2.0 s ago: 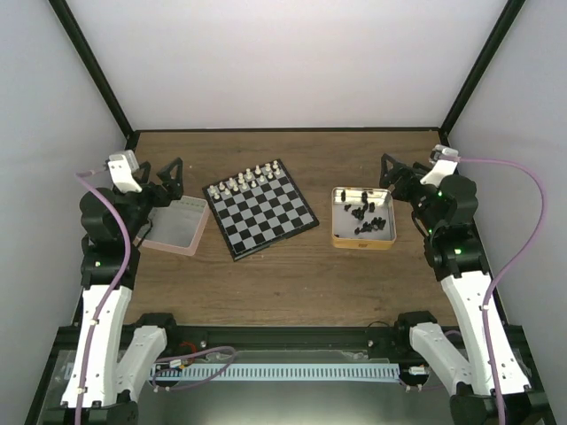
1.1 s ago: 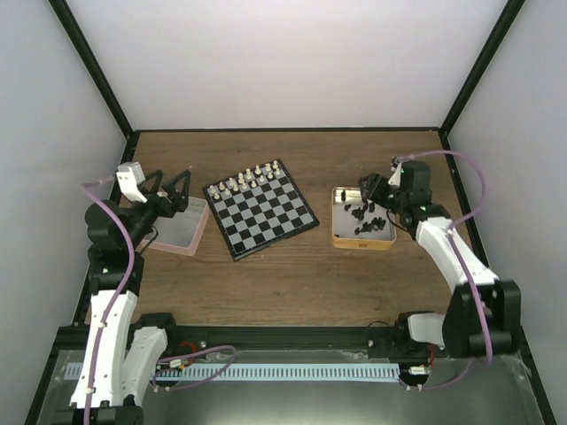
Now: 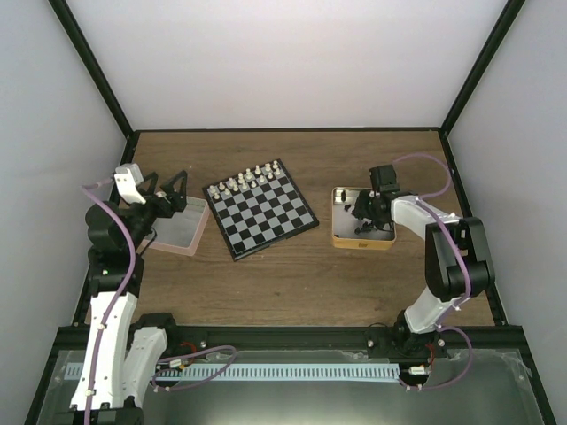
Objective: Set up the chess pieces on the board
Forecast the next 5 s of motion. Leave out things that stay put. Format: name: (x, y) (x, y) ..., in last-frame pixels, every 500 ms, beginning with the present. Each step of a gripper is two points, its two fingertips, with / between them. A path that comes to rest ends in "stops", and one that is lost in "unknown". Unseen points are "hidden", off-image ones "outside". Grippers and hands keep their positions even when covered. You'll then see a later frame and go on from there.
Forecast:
robot's right gripper: (359, 208)/(366, 210) (360, 207)/(364, 208) (331, 187)/(335, 187) (286, 214)/(289, 213) (276, 224)/(279, 224) (273, 226)/(280, 224) (269, 213)/(284, 210) (269, 206)/(286, 204) (267, 215)/(283, 212) stops

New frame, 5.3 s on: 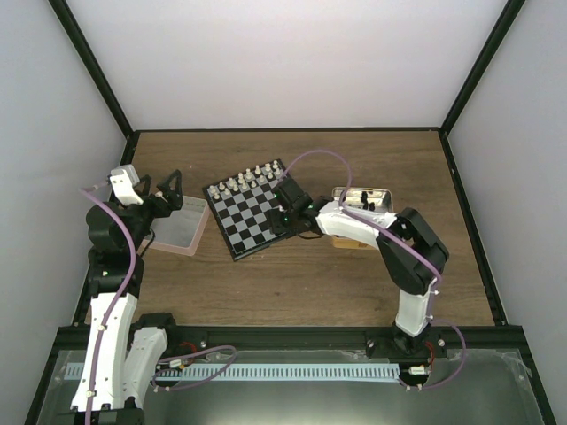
robot's left gripper: (149, 176)/(179, 172) (149, 176)/(179, 172) (149, 176)/(179, 172) (149, 176)/(179, 172) (150, 176)/(179, 172) (150, 176)/(179, 172) (150, 176)/(179, 172) (149, 176)/(179, 171) (149, 176)/(179, 171) (149, 175)/(179, 171) (129, 149)/(164, 149)
robot's right gripper: (268, 222)/(285, 220) (272, 228)/(280, 226) (269, 231)/(274, 230) (266, 231)/(271, 230) (263, 232)/(270, 230) (264, 210)/(283, 208) (345, 183)/(362, 188) (358, 205)/(362, 207) (359, 205)/(361, 206) (359, 190)/(360, 191) (276, 198)/(278, 198)

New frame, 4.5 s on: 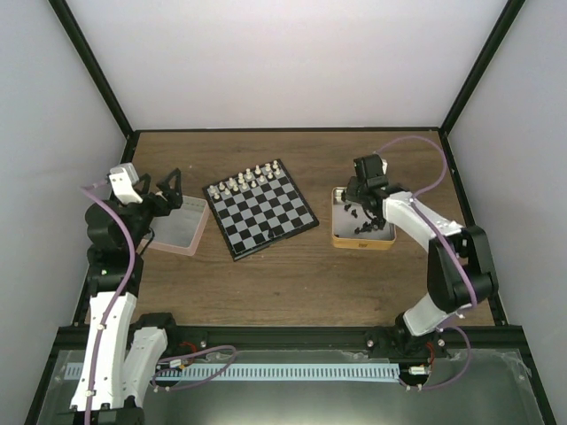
robot's left gripper: (149, 174)/(178, 170) (129, 149)/(165, 150) (121, 164)/(157, 162) (108, 170)/(145, 162) (107, 171)/(144, 162) (112, 170)/(148, 163) (118, 169)/(154, 163) stops
robot's right gripper: (358, 190)/(359, 190) (272, 200)/(273, 200) (231, 230)/(232, 229) (232, 234)/(233, 233) (228, 236)/(236, 232) (247, 203)/(260, 200) (348, 186)/(358, 189) (368, 207)/(378, 211) (373, 215)/(378, 218) (374, 209)/(376, 210) (303, 204)/(306, 204)

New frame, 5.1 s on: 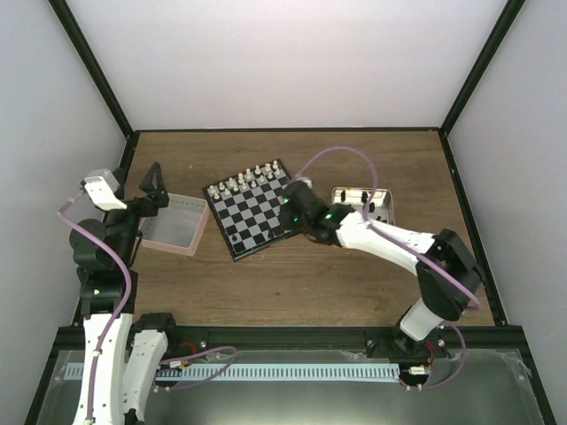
robot's left gripper: (122, 168)/(158, 164) (123, 168)/(159, 164) (124, 168)/(160, 164) (124, 168)/(160, 164) (124, 168)/(160, 164) (127, 167)/(163, 164) (134, 166)/(168, 163) (138, 166)/(172, 163) stops
robot's right gripper: (284, 212)/(287, 212) (241, 242)/(244, 241) (237, 244)/(240, 242) (233, 244)/(240, 241) (230, 228)/(244, 223) (325, 194)/(340, 196) (366, 209)/(374, 212) (365, 220)/(368, 221) (366, 213)/(368, 214) (326, 199)/(327, 200) (247, 223)/(248, 223)

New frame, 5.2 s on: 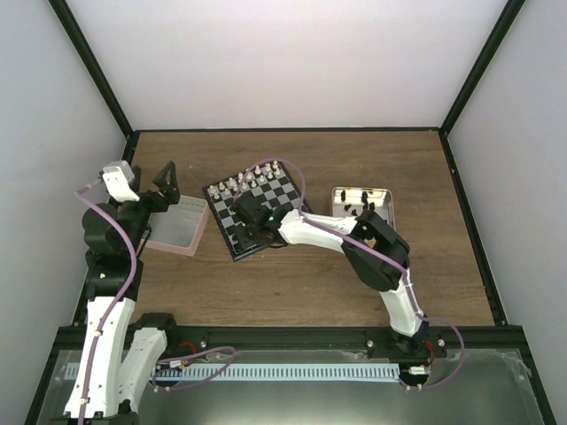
robot's right gripper: (244, 233)/(246, 232) (244, 231)/(245, 231) (240, 230)/(243, 229) (237, 217)/(247, 214) (332, 180)/(346, 184) (349, 193)/(358, 195) (344, 196)/(352, 197) (341, 195)/(349, 196) (342, 192)/(348, 192) (343, 189)/(345, 189) (342, 188)/(344, 188)

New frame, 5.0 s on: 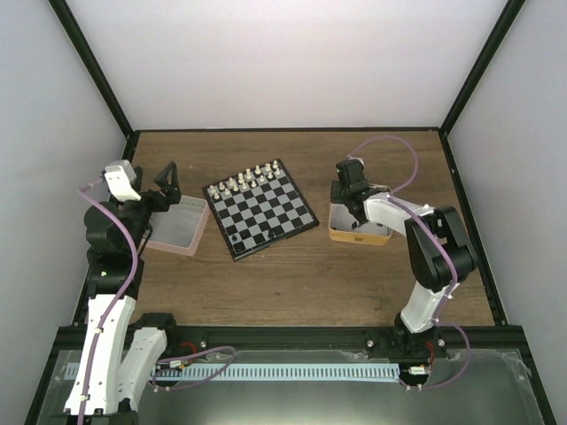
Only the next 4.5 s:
robot's right gripper: (342, 188)/(344, 188) (307, 194)/(309, 194) (254, 218)/(255, 217) (249, 229)/(251, 228) (253, 230)/(254, 229) (252, 229)/(255, 227) (247, 221)/(256, 218) (310, 181)/(324, 182) (356, 193)/(366, 196) (363, 198)/(370, 200)

